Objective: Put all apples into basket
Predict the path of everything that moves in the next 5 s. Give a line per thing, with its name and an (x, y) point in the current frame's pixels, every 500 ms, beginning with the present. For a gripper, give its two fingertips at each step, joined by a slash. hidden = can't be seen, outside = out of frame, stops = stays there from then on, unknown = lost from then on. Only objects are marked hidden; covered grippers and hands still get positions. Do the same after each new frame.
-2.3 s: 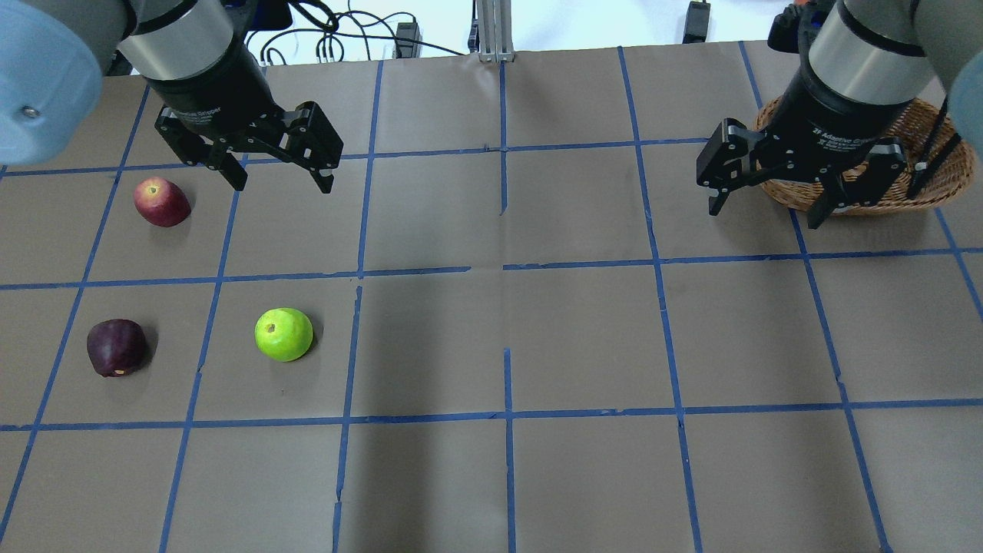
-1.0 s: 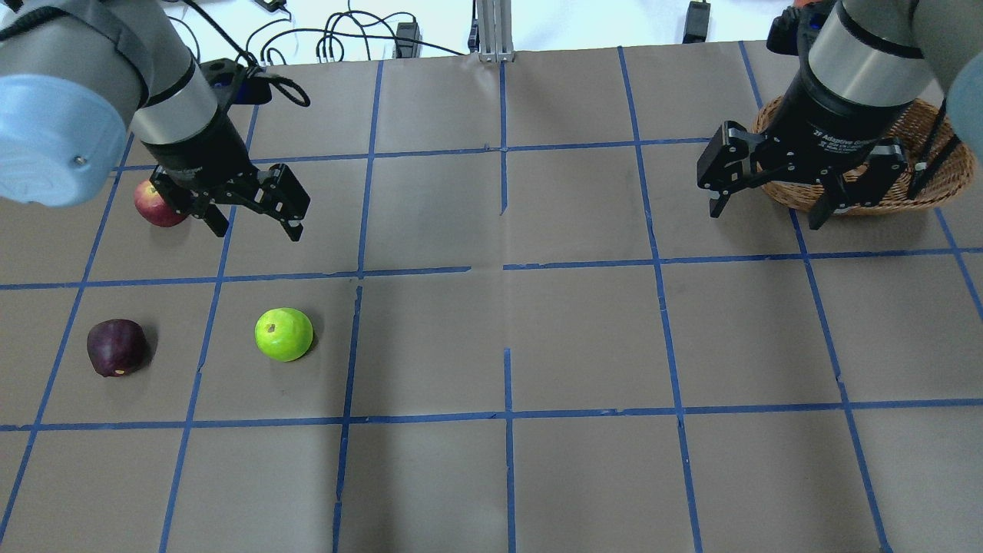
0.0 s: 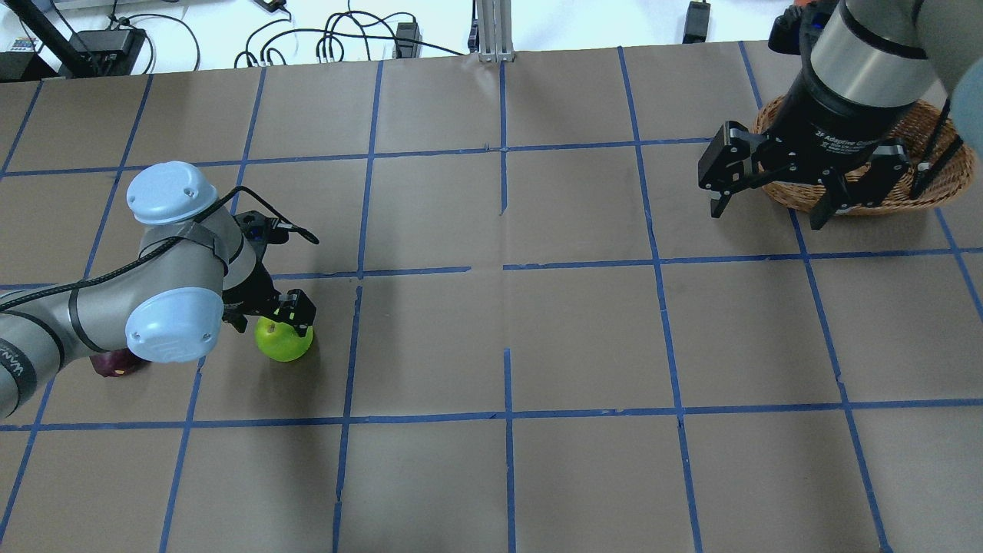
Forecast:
green apple: (284, 333) (282, 331) (328, 298) (446, 255) (492, 257) (497, 257) stops
robot's left gripper: (248, 327)/(303, 331) (258, 332)/(306, 333) (292, 302)/(338, 289) (425, 267)/(466, 241) (482, 276)/(519, 240) (416, 237)/(468, 209) (213, 203)/(279, 195) (76, 248)/(140, 250) (70, 324)/(126, 328) (91, 344)/(143, 347) (100, 344)/(150, 347)
robot's right gripper: (717, 211)/(807, 222) (716, 209)/(806, 220) (716, 209)/(806, 220) (715, 210)/(805, 222) (714, 208)/(803, 219) (702, 219)/(787, 230) (633, 205)/(705, 215) (546, 218)/(609, 228) (504, 243)/(562, 249) (483, 238)/(538, 243) (474, 243)/(527, 248)

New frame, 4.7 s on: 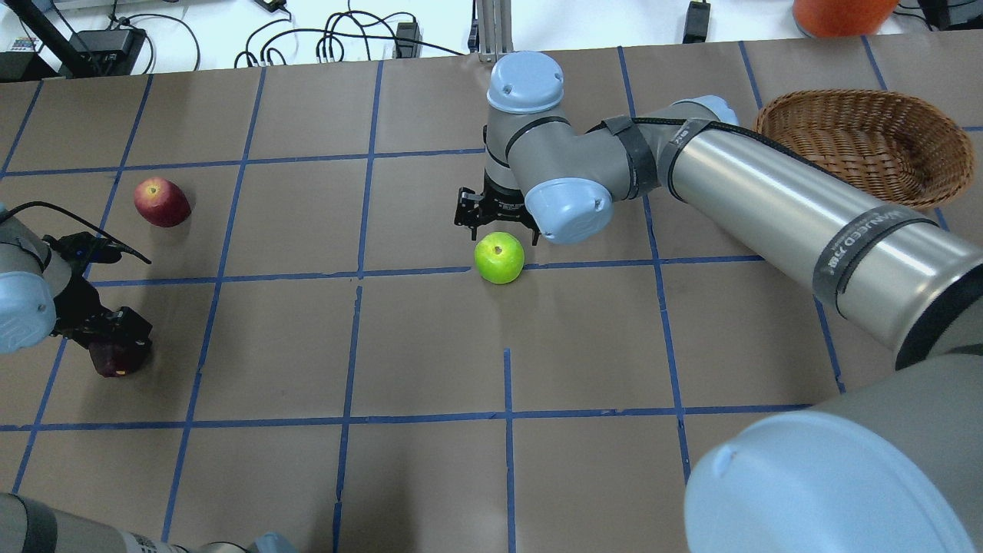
green apple: (499, 257) (501, 257) (519, 226) (660, 159) (821, 123) (886, 134) (904, 146) stops
dark purple apple: (117, 347) (118, 344) (163, 294) (302, 260) (447, 261) (497, 266) (505, 267) stops
robot's left gripper: (94, 344)/(146, 347) (104, 343)/(147, 346) (139, 297)/(185, 292) (272, 261)/(319, 246) (434, 268)/(473, 245) (482, 279)/(519, 252) (429, 246)/(476, 215) (258, 202)/(314, 189) (143, 170)/(196, 176) (128, 176)/(173, 190) (143, 193)/(184, 207)
robot's right gripper: (478, 237)/(533, 242) (475, 248)/(528, 253) (488, 228)/(534, 233) (631, 141)/(684, 144) (800, 114)/(855, 108) (871, 131)/(920, 119) (877, 145)/(929, 133) (818, 113)/(875, 96) (625, 139)/(674, 115) (506, 222)/(550, 193) (482, 260)/(525, 231)

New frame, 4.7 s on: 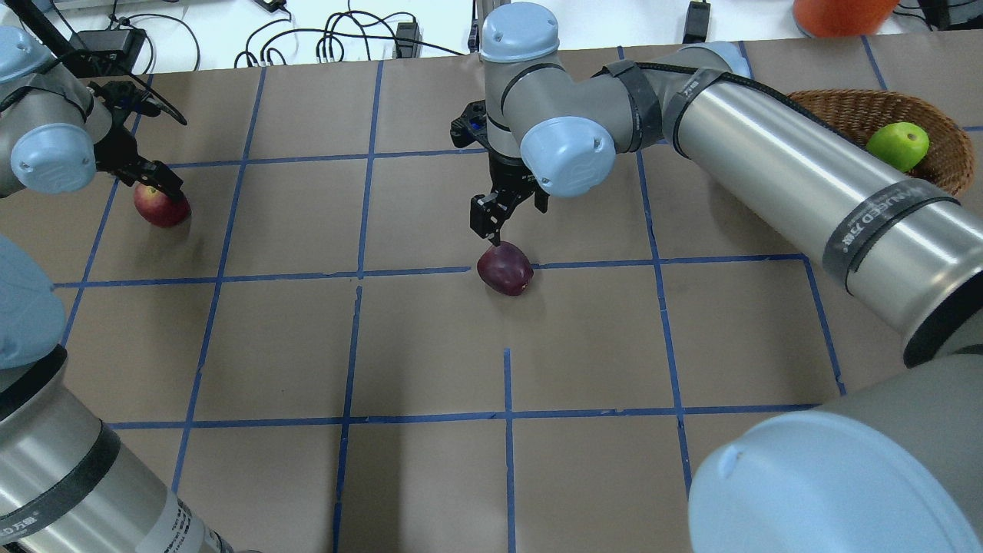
dark purple apple: (505, 267) (505, 267) (505, 267) (516, 257) (603, 199) (781, 124) (844, 126) (854, 134) (853, 128) stops
red apple: (161, 201) (161, 201) (162, 201) (188, 219) (296, 240) (448, 257) (500, 269) (502, 260) stops
robot's left gripper: (134, 183)/(177, 197) (147, 197)/(188, 211) (151, 204)/(186, 212) (170, 225)/(211, 223) (272, 249)/(316, 237) (434, 270)/(474, 247) (485, 281)/(522, 256) (468, 254)/(517, 225) (369, 226)/(436, 212) (262, 226)/(340, 219) (226, 221)/(308, 213)
robot's right gripper: (495, 242)/(539, 212) (479, 266)/(522, 237) (480, 273)/(520, 244) (488, 266)/(520, 242) (566, 195)/(602, 174) (756, 119)/(800, 107) (822, 124)/(866, 111) (831, 138)/(874, 125) (820, 129)/(873, 115) (711, 115)/(766, 106) (580, 137)/(639, 136)

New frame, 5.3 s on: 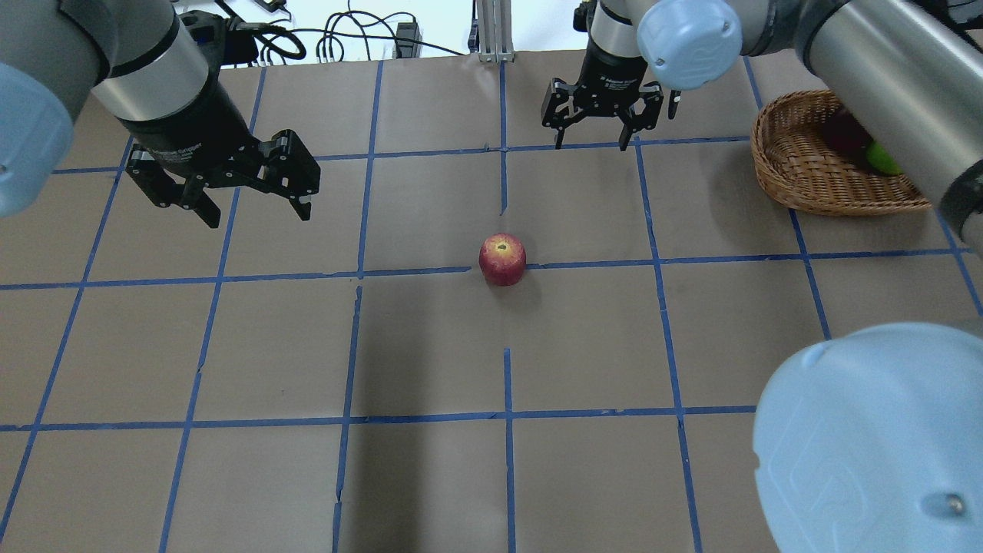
red apple: (502, 260) (502, 260) (502, 260) (509, 253) (549, 215) (610, 172) (775, 138) (832, 141) (833, 145) (836, 152) (852, 161)
robot's left gripper: (221, 220)/(304, 213) (219, 211)/(301, 204) (217, 206)/(300, 199) (216, 206)/(299, 198) stops
robot's right gripper: (537, 161)/(595, 164) (495, 215)/(549, 221) (481, 247)/(535, 254) (478, 260)/(529, 266) (482, 246)/(526, 253) (587, 169)/(635, 179) (745, 140)/(799, 138) (806, 143)/(858, 138) (802, 151)/(851, 146) (807, 159)/(864, 155) (816, 144)/(880, 139)

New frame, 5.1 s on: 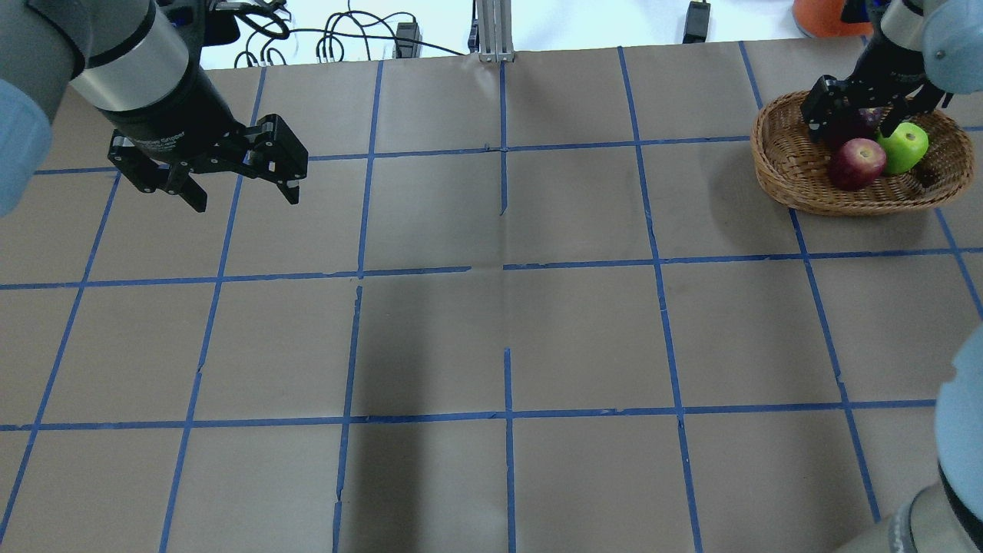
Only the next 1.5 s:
robot's right gripper: (812, 138)/(879, 133) (743, 151)/(822, 152) (681, 202)/(764, 206) (691, 210)/(775, 213)

